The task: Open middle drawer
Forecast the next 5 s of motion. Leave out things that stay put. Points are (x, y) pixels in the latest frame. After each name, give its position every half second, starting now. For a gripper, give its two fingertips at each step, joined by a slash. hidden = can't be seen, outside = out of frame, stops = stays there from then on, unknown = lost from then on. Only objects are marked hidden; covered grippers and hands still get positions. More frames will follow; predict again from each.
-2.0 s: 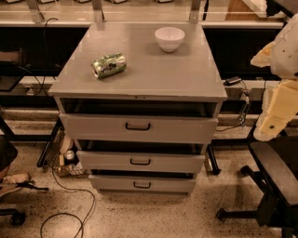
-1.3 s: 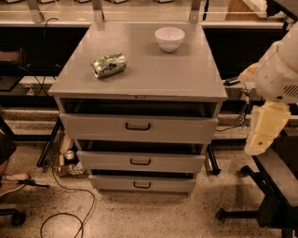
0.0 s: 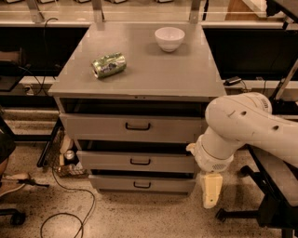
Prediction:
robot gripper: (187, 148)/(209, 206) (188, 153)/(204, 207) (190, 159)/(198, 208) (190, 158)/(194, 204) (188, 157)/(191, 202) (180, 151)/(183, 196) (173, 149)/(177, 192) (168, 147)/(172, 188) (167, 144)/(169, 183) (167, 150)/(166, 178) (168, 155)/(167, 172)

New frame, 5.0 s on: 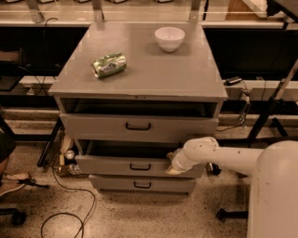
grey drawer with black handle: (141, 159) (140, 161) (140, 162) (140, 164) stops
robot gripper: (168, 155)/(167, 172) (168, 159)/(167, 174) (168, 162)/(168, 177) (169, 165)/(169, 180) (170, 167)/(169, 182) (170, 168)/(169, 184) (170, 168)/(169, 184) (171, 168)/(170, 184) (171, 168)/(170, 184) (173, 167)/(173, 188) (173, 162)/(175, 197)

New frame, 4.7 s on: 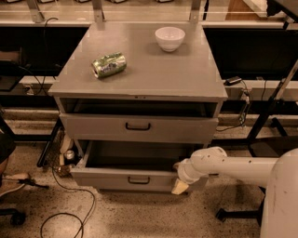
grey drawer with black handle: (140, 165) (140, 165) (140, 166) (140, 167) (139, 169) (139, 172) stops
robot gripper: (174, 165)/(174, 192) (173, 161)/(175, 199) (173, 164)/(174, 197) (174, 170)/(174, 192) (175, 175)/(174, 191) (176, 179)/(176, 195) (177, 182)/(176, 198) (178, 184)/(177, 200) (178, 184)/(177, 200) (178, 184)/(177, 200) (180, 181)/(180, 208)

